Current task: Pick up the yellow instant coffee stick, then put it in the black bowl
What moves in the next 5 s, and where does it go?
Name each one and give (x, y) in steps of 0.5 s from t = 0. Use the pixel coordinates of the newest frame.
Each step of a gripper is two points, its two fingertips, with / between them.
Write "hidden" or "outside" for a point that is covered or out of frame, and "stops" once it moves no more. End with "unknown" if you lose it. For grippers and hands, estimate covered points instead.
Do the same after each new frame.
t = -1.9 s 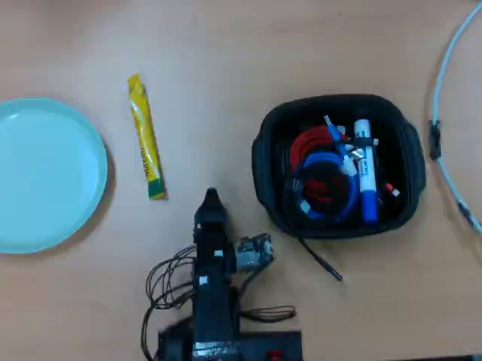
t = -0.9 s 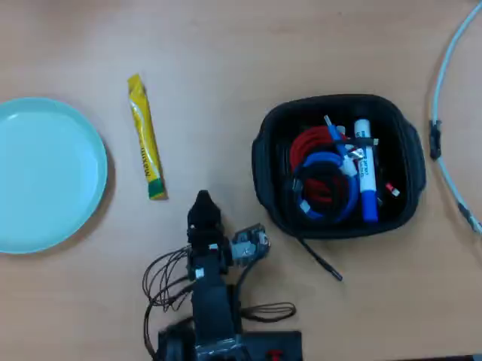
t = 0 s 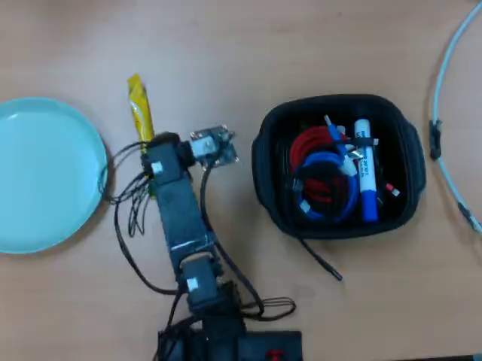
yellow instant coffee stick: (147, 137) (147, 137) (147, 137) (147, 137) (147, 137) (147, 137) (146, 137) (145, 138) (160, 160) (175, 182) (204, 184)
gripper: (160, 144)/(173, 177) (131, 143)/(153, 171) (116, 162)/(152, 159) (117, 148)/(151, 145) (125, 152)/(158, 150) (139, 155)/(153, 153) (145, 155)/(146, 155) (141, 157)/(142, 157) (140, 177)/(142, 177) (158, 207)/(159, 208) (178, 176)/(179, 177)

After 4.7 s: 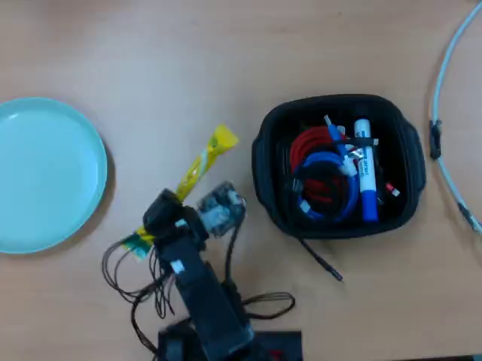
yellow instant coffee stick: (182, 191) (219, 179) (257, 167) (287, 162) (309, 161) (325, 155) (329, 153) (334, 152) stops
gripper: (161, 200)/(162, 200) (204, 163)/(205, 164) (248, 147)/(249, 148) (264, 150)/(264, 151) (287, 164)/(286, 165) (319, 129)/(319, 130) (323, 139)/(322, 140) (325, 143)/(325, 144) (333, 122)/(318, 155) (330, 127)/(315, 160) (284, 122)/(276, 159)

